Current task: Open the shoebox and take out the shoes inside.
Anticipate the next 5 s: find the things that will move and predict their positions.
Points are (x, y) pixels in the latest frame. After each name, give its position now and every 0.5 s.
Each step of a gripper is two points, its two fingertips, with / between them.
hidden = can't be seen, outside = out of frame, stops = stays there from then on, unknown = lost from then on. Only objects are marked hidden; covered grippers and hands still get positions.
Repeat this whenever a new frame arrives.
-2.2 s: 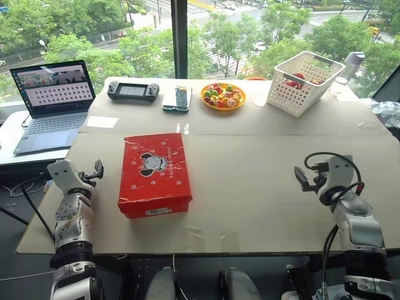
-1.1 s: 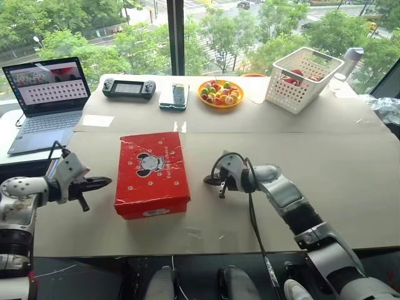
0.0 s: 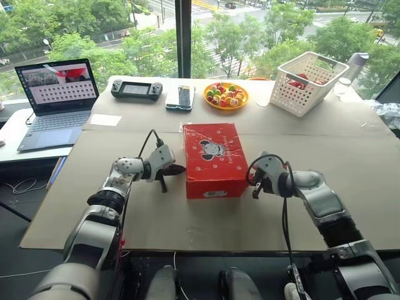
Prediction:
red shoebox: (214, 161) (214, 161) (214, 161) (213, 158) (203, 155) (187, 155) (180, 157) (181, 160) stops
left gripper: (186, 169)/(186, 170) (163, 172)/(163, 173) (152, 176)/(153, 177) (154, 178)/(155, 180) (156, 181)/(157, 183) (159, 185)/(160, 187) (148, 180)/(148, 181) (125, 167)/(125, 168) (132, 163)/(132, 165) (139, 161)/(139, 163) (143, 160)/(143, 162)
right gripper: (242, 180)/(242, 179) (245, 172)/(245, 170) (243, 167)/(243, 165) (240, 157)/(240, 155) (230, 133)/(230, 131) (213, 104)/(213, 102) (211, 116)/(211, 114) (209, 134)/(209, 132) (206, 141)/(209, 133) (208, 147)/(214, 132) (206, 156)/(213, 140)

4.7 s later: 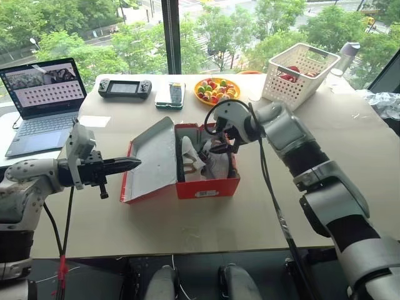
white sneaker: (216, 161) (214, 161) (213, 160) (212, 155) (210, 152) (210, 152) (210, 151) (206, 151) (207, 146) (209, 126) (278, 121)
left gripper: (141, 161)/(141, 163) (144, 160)/(144, 162) (145, 160)/(145, 162) (147, 162)/(147, 164) (147, 163)/(147, 164) (148, 163)/(148, 164) (148, 166)/(148, 167) stops
right gripper: (209, 151)/(216, 134) (204, 159)/(211, 144) (202, 152)/(206, 145) (201, 142)/(203, 139) (209, 126)/(210, 124) (208, 144)/(213, 129) (203, 149)/(209, 134) (198, 149)/(205, 137) (202, 139)/(205, 136) (205, 118)/(207, 115) (278, 119)/(281, 116)

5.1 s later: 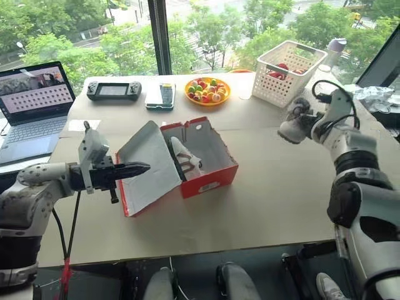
red shoebox: (176, 164) (176, 164) (176, 164) (176, 164) (177, 164) (179, 164) (181, 160) (184, 155) stops
white sneaker: (296, 121) (287, 140) (284, 136) (286, 137) (288, 138) stops
white sneaker: (186, 159) (186, 159) (183, 159) (185, 159) (187, 159) (188, 159) (190, 155) (230, 134) (291, 122) (307, 144) (305, 170)
left gripper: (151, 166)/(151, 167) (152, 165)/(152, 166) (152, 165)/(152, 166) (153, 166)/(153, 167) (154, 167)/(154, 168) (156, 167)/(156, 168) (157, 166)/(157, 167) (158, 166)/(158, 167) (162, 167)/(162, 168) (165, 168)/(165, 169) (166, 169)/(166, 170)
right gripper: (296, 120)/(299, 118) (292, 137)/(296, 135) (292, 88)/(322, 82) (241, 100)/(265, 92) (204, 142)/(219, 133) (180, 167)/(187, 159) (185, 162)/(187, 158) (224, 141)/(226, 138) (282, 129)/(284, 126) (313, 149)/(314, 145) (310, 173)/(312, 164)

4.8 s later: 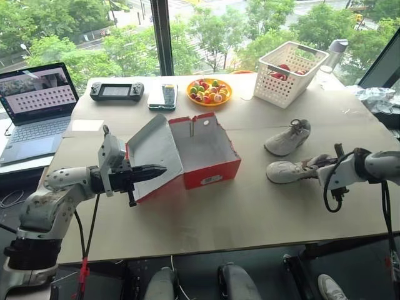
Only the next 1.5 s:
white sneaker: (290, 139) (290, 139) (294, 141) (298, 143)
white sneaker: (302, 170) (309, 169) (314, 172) (320, 176)
left gripper: (167, 168)/(167, 169) (166, 169)/(166, 171) (145, 157)/(146, 159) (125, 146)/(126, 147)
right gripper: (310, 171)/(311, 167) (310, 177)/(313, 160) (293, 158)/(306, 143) (276, 139)/(299, 125)

